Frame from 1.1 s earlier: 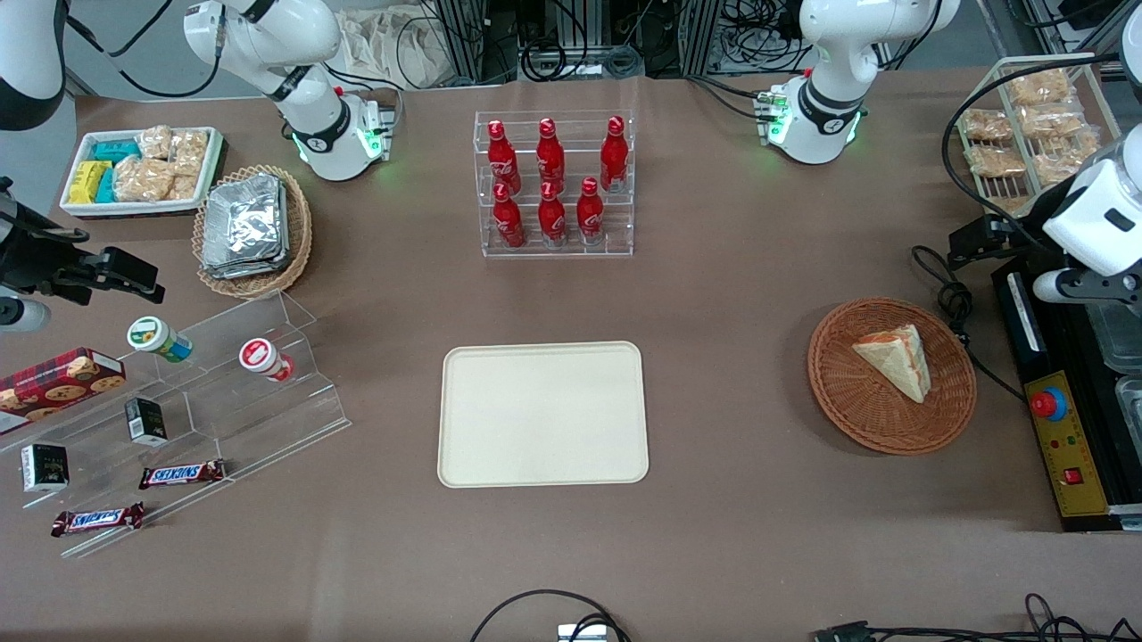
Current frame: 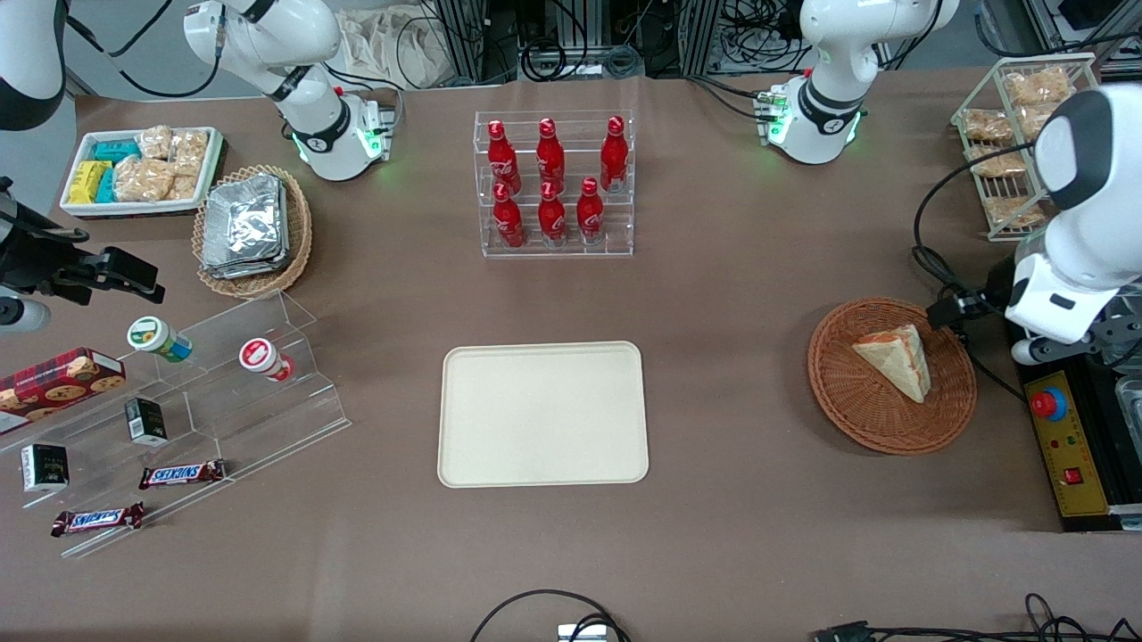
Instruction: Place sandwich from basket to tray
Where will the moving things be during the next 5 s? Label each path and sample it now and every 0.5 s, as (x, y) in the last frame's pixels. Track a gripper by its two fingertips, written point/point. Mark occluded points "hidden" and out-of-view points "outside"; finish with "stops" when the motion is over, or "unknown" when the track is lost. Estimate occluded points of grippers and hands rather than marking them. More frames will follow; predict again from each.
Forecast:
triangular sandwich: (897, 358) (897, 358) (897, 358) (897, 358) (897, 358) (898, 359) (902, 360) (909, 357) (884, 369) (828, 378) (766, 386)
gripper: (934, 323)/(993, 307) (928, 338)/(971, 310) (913, 343)/(951, 313) (897, 354)/(930, 325) (887, 365)/(918, 336) (885, 366)/(909, 342) (895, 360)/(903, 353) (906, 345)/(916, 342) (881, 353)/(893, 352) (848, 353)/(861, 353) (787, 356)/(800, 356)

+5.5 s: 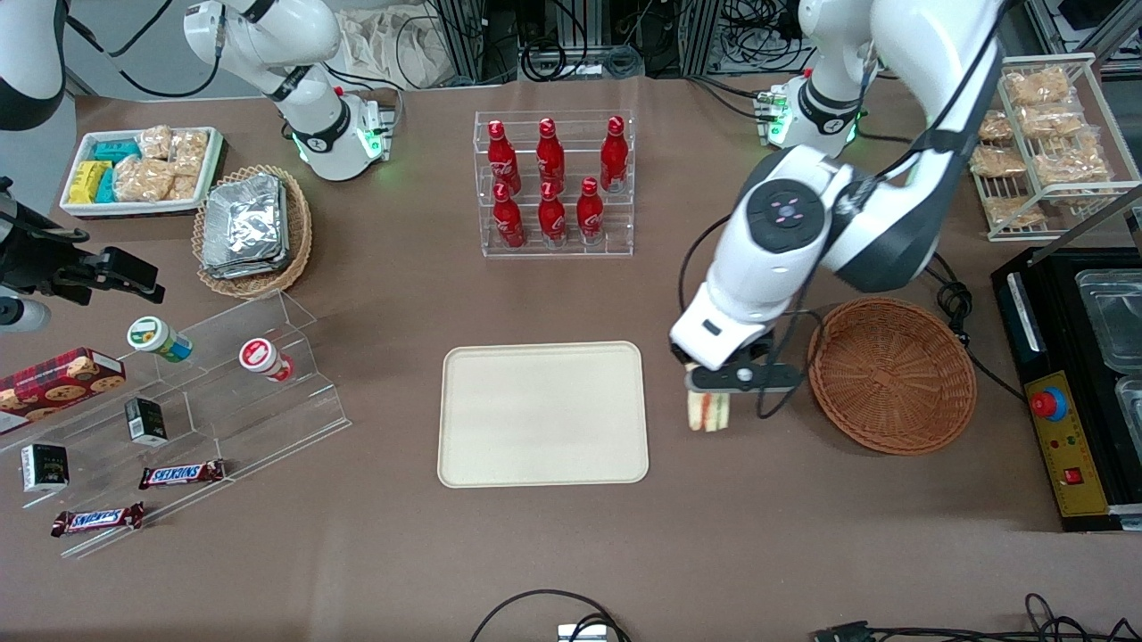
triangular sandwich: (708, 394) (670, 397) (632, 399) (603, 401) stops
gripper: (700, 368)/(713, 368) (636, 380)/(648, 380) (611, 385)/(621, 386) (602, 388)/(612, 388) (598, 390)/(609, 390) (586, 396)/(623, 396) (578, 408)/(627, 404) (642, 434)/(697, 418) (743, 416)/(804, 394) (804, 366)/(874, 351) (919, 291)/(997, 286)

